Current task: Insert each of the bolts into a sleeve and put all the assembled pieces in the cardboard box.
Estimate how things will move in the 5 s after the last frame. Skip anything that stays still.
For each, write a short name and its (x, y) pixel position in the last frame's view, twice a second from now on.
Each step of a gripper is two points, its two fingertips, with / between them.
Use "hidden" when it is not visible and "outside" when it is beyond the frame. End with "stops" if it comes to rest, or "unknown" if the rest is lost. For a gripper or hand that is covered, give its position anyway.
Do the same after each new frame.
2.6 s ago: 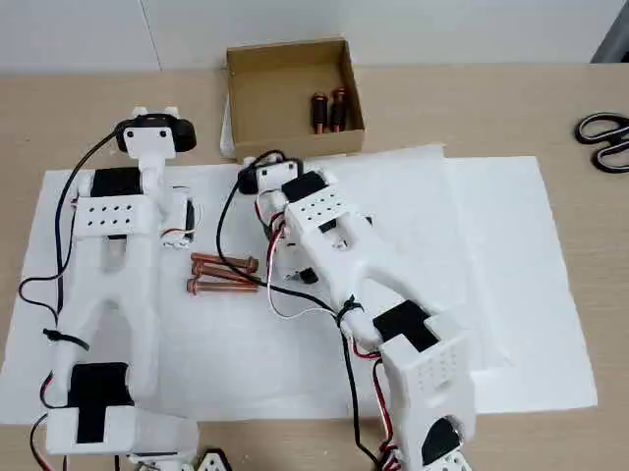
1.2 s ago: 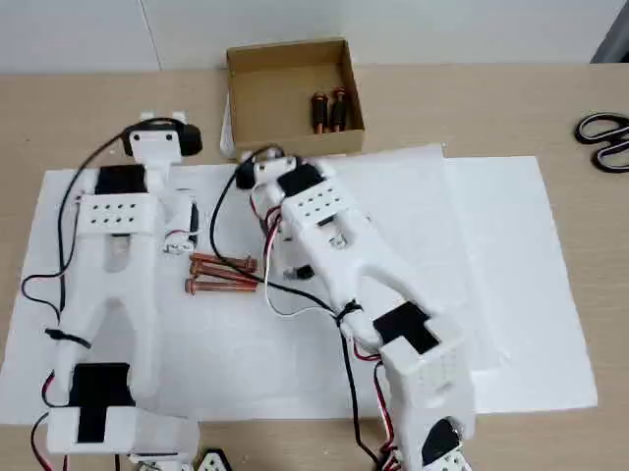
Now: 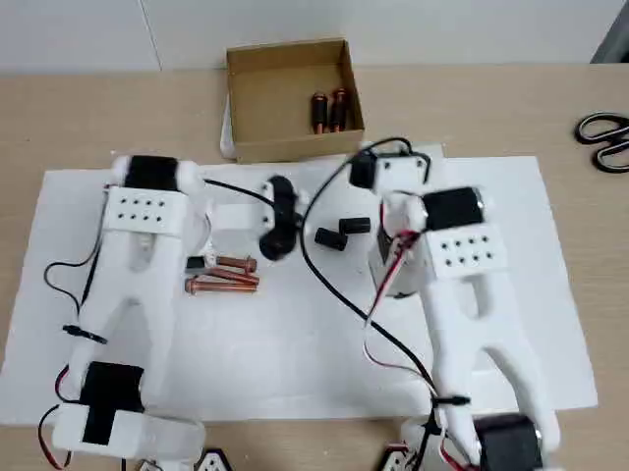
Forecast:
copper bolt: (224, 261) (224, 261) (224, 261) (224, 261) (224, 261) (224, 261) (224, 252) (222, 215) hidden (212, 88) (217, 120)
black sleeve: hidden hidden hidden hidden hidden hidden hidden hidden (431, 279) (404, 268) (361, 269)
left gripper: (197, 240)/(197, 267) (215, 243)/(211, 270) (224, 245)/(221, 271) (230, 247)/(227, 272) (234, 249)/(231, 273) (236, 255)/(234, 269) (236, 246)/(235, 258) (238, 192)/(238, 204) (231, 117)/(236, 128) (204, 65)/(223, 69) (194, 86)/(218, 80)
right gripper: (386, 268)/(404, 263) (413, 283)/(431, 281) (438, 295)/(458, 296) (445, 298)/(464, 300) (446, 298)/(466, 300) (446, 298)/(466, 300) (446, 298)/(466, 300) (442, 296)/(462, 298) (421, 287)/(442, 286) (392, 278)/(415, 274) (345, 272)/(373, 265)

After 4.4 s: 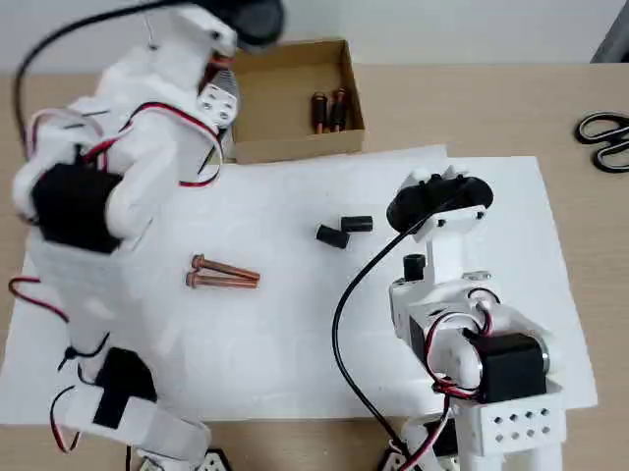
copper bolt: (213, 86) (208, 97) (251, 210) (260, 248) (283, 261) (306, 274) (306, 279) (314, 295) (322, 311) (324, 313) hidden
black sleeve: (414, 269) (363, 265) (356, 284) (343, 306) (332, 312) (320, 317) (320, 318) hidden hidden hidden hidden
left gripper: (209, 65)/(227, 72) (185, 64)/(209, 58) (230, 176)/(252, 167) (238, 221)/(260, 213) (261, 234)/(285, 229) (284, 246)/(310, 244) (286, 251)/(311, 250) (296, 269)/(320, 270) (306, 286)/(330, 291) (307, 273)/(342, 286) (308, 247)/(360, 267)
right gripper: (403, 281)/(426, 278) (346, 267)/(374, 261) (340, 291)/(368, 283) (328, 314)/(355, 307) (317, 321)/(343, 312) (306, 328)/(332, 316) (303, 324)/(331, 315) (306, 325)/(333, 316) (309, 327)/(336, 317) (313, 326)/(339, 317) (315, 325)/(343, 317)

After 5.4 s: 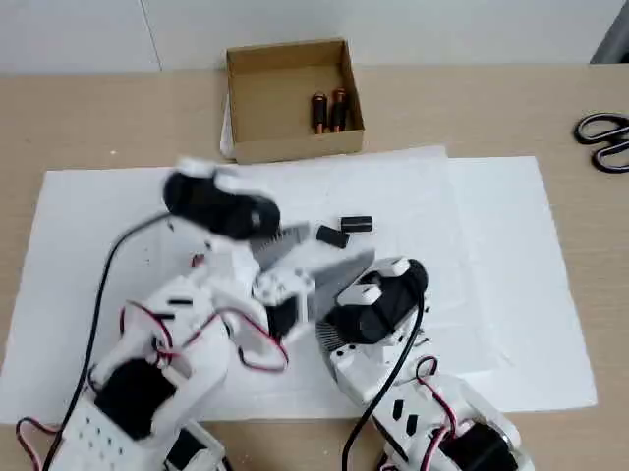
copper bolt: hidden hidden (354, 230) (335, 174) hidden hidden hidden hidden (299, 112) stops
black sleeve: (337, 322) (350, 283) (354, 233) (335, 176) hidden hidden hidden hidden (299, 118) stops
left gripper: (309, 227)/(374, 251) (253, 172)/(318, 185) (207, 131)/(267, 134) (201, 140)/(251, 140) (202, 143)/(251, 142) (202, 148)/(252, 145) (198, 149)/(248, 145) (190, 147)/(241, 143) (183, 146)/(235, 140) (171, 164)/(228, 157) (165, 196)/(224, 188)
right gripper: (317, 325)/(346, 317) (335, 289)/(360, 282) (343, 240)/(365, 235) (314, 151)/(334, 145) (297, 119)/(316, 114) (291, 120)/(313, 115) (293, 121)/(319, 116) (301, 121)/(328, 115) (308, 122)/(336, 115) (313, 157)/(341, 149) (315, 205)/(342, 193)

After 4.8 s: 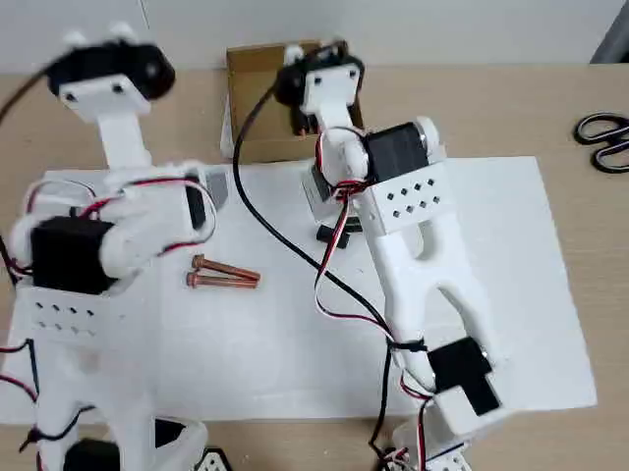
left gripper: (162, 183)/(223, 174) (168, 216)/(224, 209) (173, 233)/(226, 227) (174, 235)/(227, 230) (176, 234)/(229, 229) (177, 232)/(231, 226) (178, 232)/(231, 226) (178, 230)/(231, 224) (177, 210)/(230, 199) (177, 204)/(225, 182) (177, 261)/(211, 220)
right gripper: (314, 192)/(342, 183) (316, 223)/(341, 210) (318, 242)/(340, 224) (320, 249)/(340, 226) (323, 249)/(339, 226) (325, 246)/(337, 228) (325, 244)/(336, 227) (324, 239)/(335, 223) (343, 222)/(359, 211) (374, 219)/(394, 214) (422, 273)/(445, 271)

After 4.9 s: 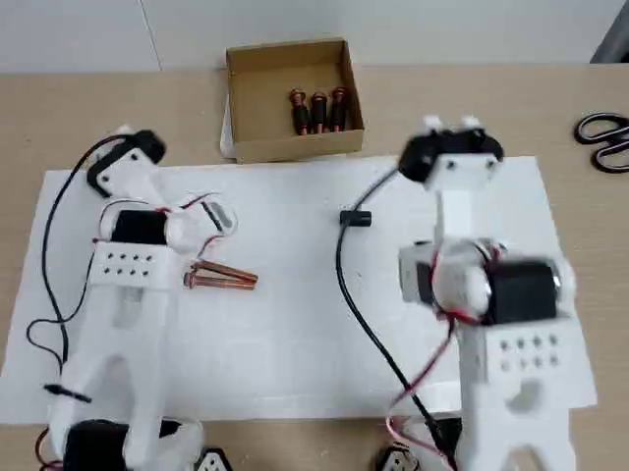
copper bolt: (224, 270) (224, 270) (224, 270) (224, 270) (224, 270) (224, 270) (222, 265) (221, 262) (218, 259) (225, 217) (223, 142)
copper bolt: (219, 283) (219, 283) (219, 283) (219, 283) (219, 283) (219, 297) (217, 292) (215, 293) (209, 308) (206, 314) (206, 314)
black sleeve: hidden (446, 286) (448, 287) (448, 287) (448, 287) (448, 287) (448, 287) (448, 287) (448, 287) (448, 287) (426, 283)
left gripper: (176, 257)/(211, 216) (179, 275)/(209, 235) (183, 280)/(211, 240) (192, 291)/(222, 252) (201, 290)/(227, 252) (198, 283)/(220, 258) (200, 271)/(216, 255) (201, 265)/(213, 253) (196, 256)/(209, 245) (206, 207)/(219, 198) (206, 120)/(225, 113)
right gripper: (420, 268)/(441, 266) (432, 292)/(459, 291) (433, 293)/(461, 293) (433, 293)/(462, 293) (433, 293)/(462, 293) (433, 293)/(462, 293) (433, 293)/(462, 293) (433, 293)/(462, 293) (433, 293)/(462, 293) (433, 293)/(462, 293) (410, 292)/(439, 287)

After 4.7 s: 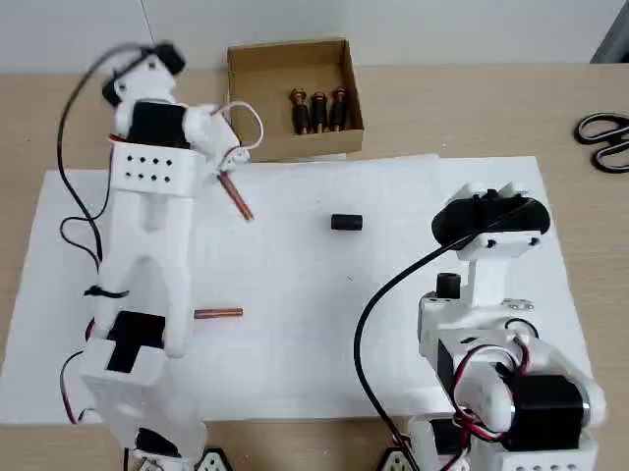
copper bolt: (231, 190) (218, 110) (183, 198) (184, 243) (227, 234) (262, 239) (282, 251) (280, 247) (277, 234) (292, 245) (291, 256)
black sleeve: (448, 287) (411, 281) (383, 285) (361, 283) (330, 285) (314, 288) (312, 284) (310, 287) (308, 303) (315, 305) (319, 302)
left gripper: (213, 177)/(226, 168) (200, 82)/(224, 77) (157, 171)/(185, 163) (156, 223)/(184, 214) (196, 218)/(225, 207) (230, 220)/(260, 211) (249, 229)/(280, 222) (248, 225)/(279, 218) (250, 211)/(278, 205) (269, 217)/(297, 214) (267, 227)/(295, 224)
right gripper: (433, 293)/(462, 293) (394, 290)/(424, 283) (367, 293)/(395, 283) (343, 289)/(372, 279) (312, 292)/(342, 281) (296, 295)/(325, 285) (294, 290)/(324, 281) (292, 294)/(323, 283) (292, 311)/(323, 293) (301, 313)/(330, 294) (303, 309)/(333, 290)

